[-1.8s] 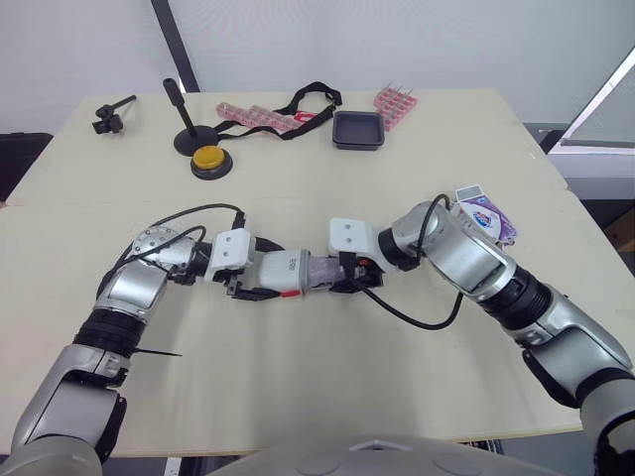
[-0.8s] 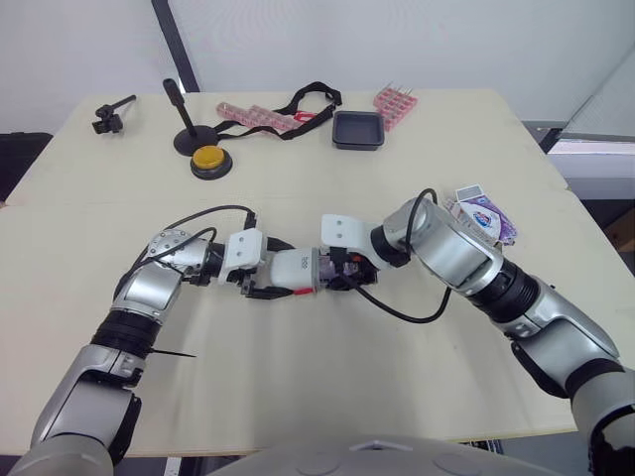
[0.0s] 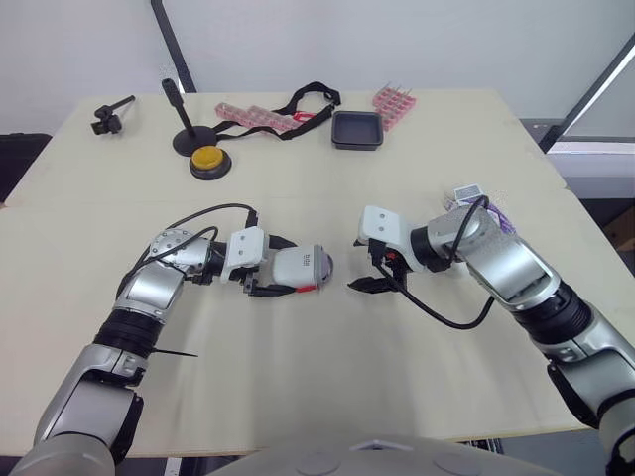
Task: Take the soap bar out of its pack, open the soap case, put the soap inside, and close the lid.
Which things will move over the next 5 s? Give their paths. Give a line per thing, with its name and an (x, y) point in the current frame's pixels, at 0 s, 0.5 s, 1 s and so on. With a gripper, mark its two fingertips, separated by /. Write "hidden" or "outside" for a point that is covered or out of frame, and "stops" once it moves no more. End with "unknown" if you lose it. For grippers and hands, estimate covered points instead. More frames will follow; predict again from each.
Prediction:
grey soap case with red strap: (298, 268) (298, 267) (298, 266) (305, 254) (313, 247) (320, 254) (324, 257) (325, 255) (326, 254) (343, 258) (362, 262)
purple soap bar: (309, 267) (308, 265) (308, 264) (316, 252) (325, 245) (331, 252) (336, 255) (337, 253) (338, 252) (355, 254) (371, 256)
left gripper: (300, 247)/(298, 290) (300, 246)/(297, 289) (300, 245)/(297, 288) (307, 233)/(309, 277) (315, 226)/(320, 270) (321, 233)/(324, 278) (326, 236)/(329, 281) (327, 234)/(330, 279) (328, 232)/(331, 278) (318, 234)/(324, 279) (318, 231)/(327, 274)
right gripper: (353, 244)/(347, 285) (343, 252)/(340, 275) (333, 261)/(333, 265) (354, 256)/(344, 265) (366, 255)/(349, 267) (349, 266)/(333, 271) (337, 266)/(323, 267) (337, 263)/(324, 264) (337, 261)/(326, 263) (357, 261)/(346, 268) (376, 257)/(368, 274)

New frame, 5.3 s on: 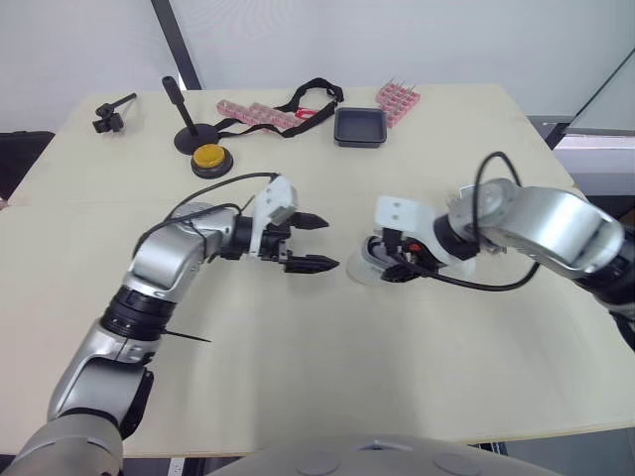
grey soap case with red strap: (371, 263) (363, 262) (355, 261) (349, 261) (347, 261) (347, 260) (348, 261) (347, 261) (342, 265) (336, 269) (331, 270)
purple soap bar: (377, 256) (368, 255) (359, 255) (351, 255) (349, 255) (349, 255) (349, 256) (348, 256) (341, 260) (335, 265) (329, 266)
left gripper: (329, 224)/(340, 264) (338, 227)/(347, 268) (346, 230)/(354, 272) (352, 232)/(359, 276) (352, 233)/(359, 275) (351, 238)/(358, 273) (349, 246)/(357, 274) (348, 246)/(356, 274) (341, 250)/(348, 279) (334, 254)/(341, 284) (328, 256)/(336, 286)
right gripper: (383, 252)/(380, 278) (374, 250)/(372, 276) (366, 249)/(364, 273) (359, 248)/(357, 272) (357, 249)/(355, 273) (357, 249)/(355, 273) (357, 248)/(356, 274) (359, 245)/(358, 278) (373, 245)/(366, 281) (387, 245)/(374, 284) (426, 252)/(405, 291)

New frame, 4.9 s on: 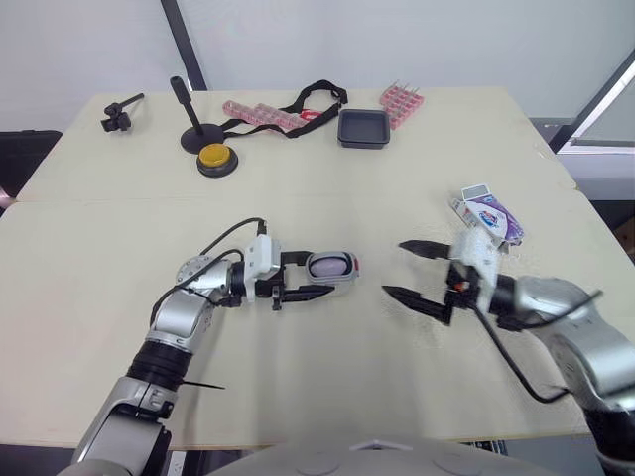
grey soap case with red strap: (331, 273) (332, 266) (334, 271) (338, 281) (342, 284) (343, 284) (343, 284) (347, 276) (351, 269) stops
purple soap bar: (329, 269) (330, 262) (332, 266) (336, 278) (339, 281) (340, 281) (340, 281) (344, 272) (349, 264) (350, 263) hidden
white soap case lid: (452, 258) (451, 257) (450, 256) (453, 257) (455, 259) (454, 257) (452, 255) (408, 230) (368, 233) (358, 249) (354, 253)
left gripper: (328, 258)/(335, 289) (327, 253)/(337, 282) (330, 257)/(338, 287) (333, 267)/(341, 299) (336, 270)/(344, 301) (337, 269)/(345, 301) (338, 269)/(345, 301) (342, 262)/(349, 292) (347, 254)/(355, 282) stops
right gripper: (398, 245)/(381, 287) (502, 266)/(472, 299) (547, 268)/(517, 299) (502, 244)/(477, 274) (477, 245)/(457, 275) (469, 245)/(452, 273) (462, 243)/(447, 268) (413, 217)/(406, 246) (372, 218)/(370, 249) (363, 233)/(362, 264) (358, 238)/(356, 268)

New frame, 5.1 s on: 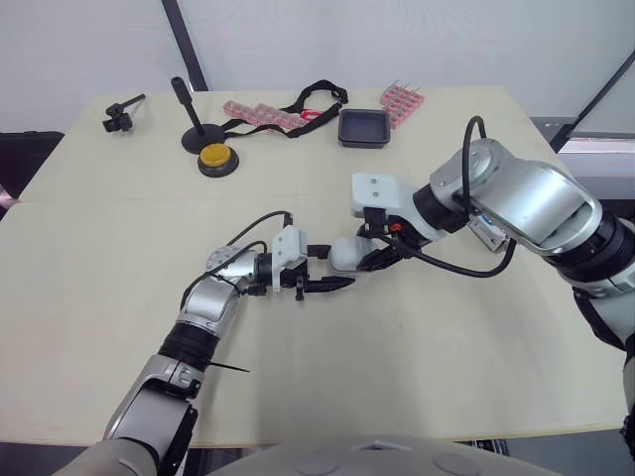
right gripper: (357, 238)/(355, 269) (358, 237)/(357, 268) (360, 236)/(359, 266) (358, 236)/(357, 267) (353, 238)/(352, 270) (354, 238)/(353, 269) (355, 239)/(355, 272) (355, 240)/(357, 277) (353, 238)/(355, 283) (366, 219)/(365, 258) (390, 199)/(382, 226)

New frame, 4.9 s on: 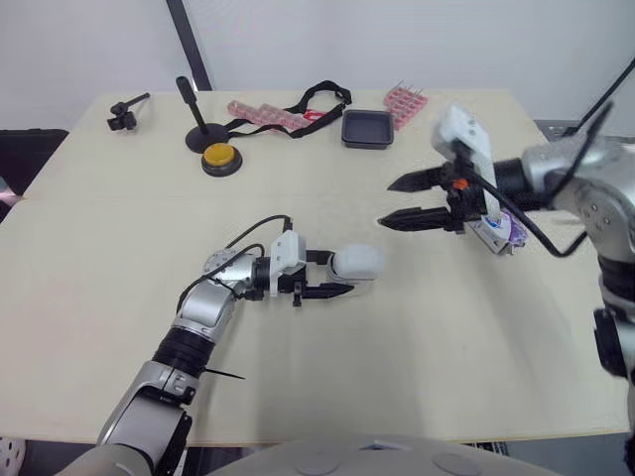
right gripper: (387, 188)/(377, 221) (404, 240)/(403, 243) (394, 250)/(393, 253) (384, 258)/(383, 261) (377, 257)/(376, 260) (380, 252)/(380, 255) (382, 239)/(382, 241) (345, 233)/(344, 236) (346, 247)/(345, 249) (362, 232)/(361, 234) (378, 216)/(377, 219)

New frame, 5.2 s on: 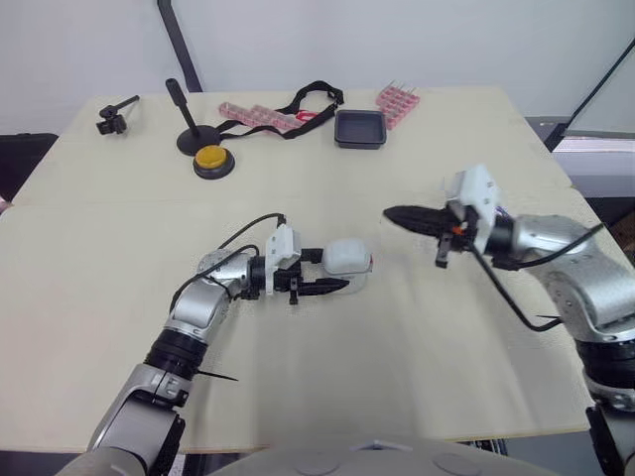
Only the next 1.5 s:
grey soap case with red strap: (345, 271) (334, 285) (333, 308) (337, 301)
white soap case lid: (346, 256) (334, 254) (334, 272) (336, 267)
left gripper: (342, 256)/(350, 283) (333, 275)/(340, 285) (335, 304)/(342, 307) (340, 299)/(349, 307)
right gripper: (384, 210)/(383, 213) (399, 259)/(396, 288) (394, 262)/(389, 318) (393, 262)/(388, 317)

